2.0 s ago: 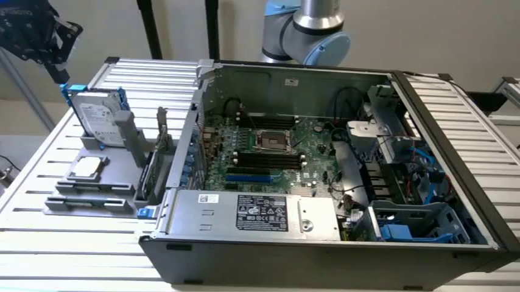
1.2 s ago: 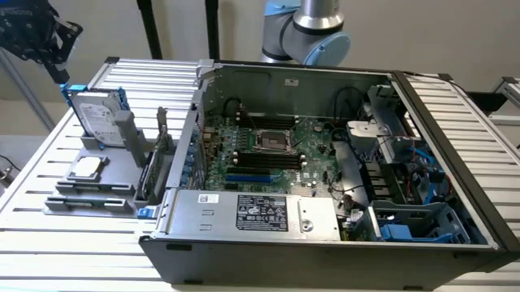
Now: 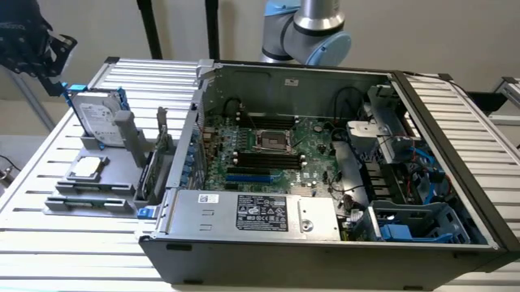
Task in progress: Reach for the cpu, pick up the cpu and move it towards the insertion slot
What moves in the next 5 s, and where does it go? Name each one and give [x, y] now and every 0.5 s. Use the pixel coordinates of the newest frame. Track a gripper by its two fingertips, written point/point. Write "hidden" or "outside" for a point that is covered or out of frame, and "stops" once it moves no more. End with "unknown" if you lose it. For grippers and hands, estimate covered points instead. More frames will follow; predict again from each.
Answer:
gripper: [58, 94]/[58, 94] [53, 99]/[53, 99] [49, 102]/[49, 102] [51, 103]/[48, 103] [57, 104]/[43, 104] [65, 107]/[36, 106] [71, 110]/[34, 109] [74, 115]/[38, 113] [76, 119]/[40, 118] [78, 124]/[43, 123] [80, 128]/[45, 127]

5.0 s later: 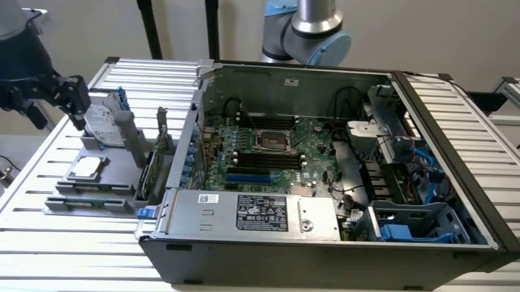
gripper: [80, 128]/[45, 127] [82, 132]/[48, 131] [85, 136]/[51, 135] [86, 140]/[53, 139] [88, 144]/[55, 143] [90, 148]/[57, 147] [91, 151]/[59, 150] [93, 154]/[61, 154] [94, 157]/[63, 157] [96, 159]/[65, 158] [98, 161]/[67, 160]

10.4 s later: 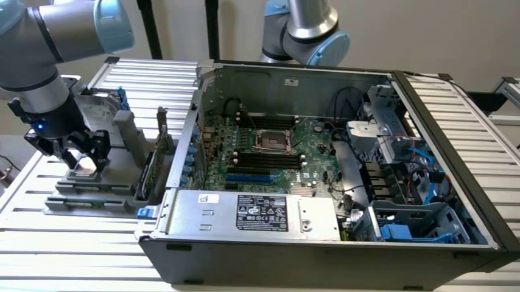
silver square CPU: [86, 167] [86, 167] [86, 167] [86, 166] [85, 164] [84, 162] [82, 159] [77, 152] [73, 144] [70, 137] [69, 129]
gripper: [100, 168]/[75, 167] [100, 168]/[75, 167] [100, 168]/[75, 167] [99, 168]/[77, 167] [98, 168]/[77, 167] [97, 166]/[75, 165] [94, 160]/[71, 160] [90, 154]/[67, 153] [87, 147]/[63, 145] [84, 139]/[60, 138] [84, 131]/[59, 130]

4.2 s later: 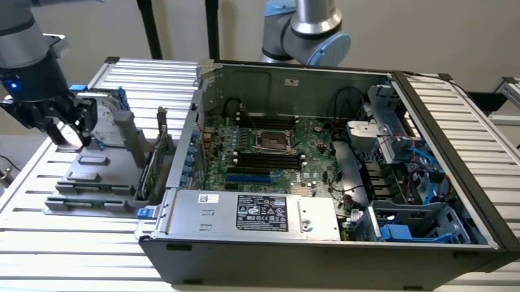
silver square CPU: [71, 141] [70, 134] [72, 126] [80, 118] [89, 110] [98, 104] [111, 102] [125, 100] [138, 99] [152, 97] [166, 97]
gripper: [86, 144]/[62, 142] [84, 136]/[59, 135] [86, 127]/[60, 126] [93, 118]/[66, 116] [102, 110]/[74, 108] [114, 106]/[86, 104] [127, 103]/[99, 101] [140, 100]/[111, 98] [153, 99]/[125, 97] [167, 98]/[139, 96] [182, 98]/[153, 96]

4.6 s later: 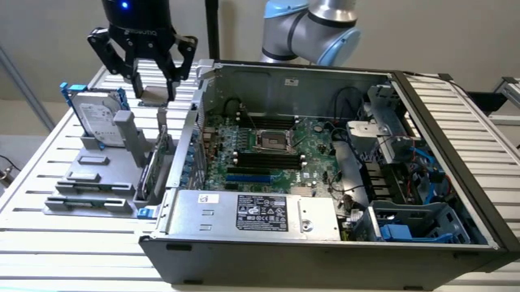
silver square CPU: [154, 97] [169, 97] [183, 97] [198, 97] [212, 97] [227, 97] [241, 96] [253, 96] [262, 94] [268, 92] [272, 89]
gripper: [170, 98]/[142, 96] [184, 98]/[156, 96] [199, 99]/[170, 97] [213, 99]/[185, 97] [227, 99]/[199, 97] [241, 100]/[214, 98] [255, 99]/[228, 97] [268, 98]/[241, 96] [276, 97]/[250, 95] [281, 94]/[256, 92] [285, 91]/[261, 89]

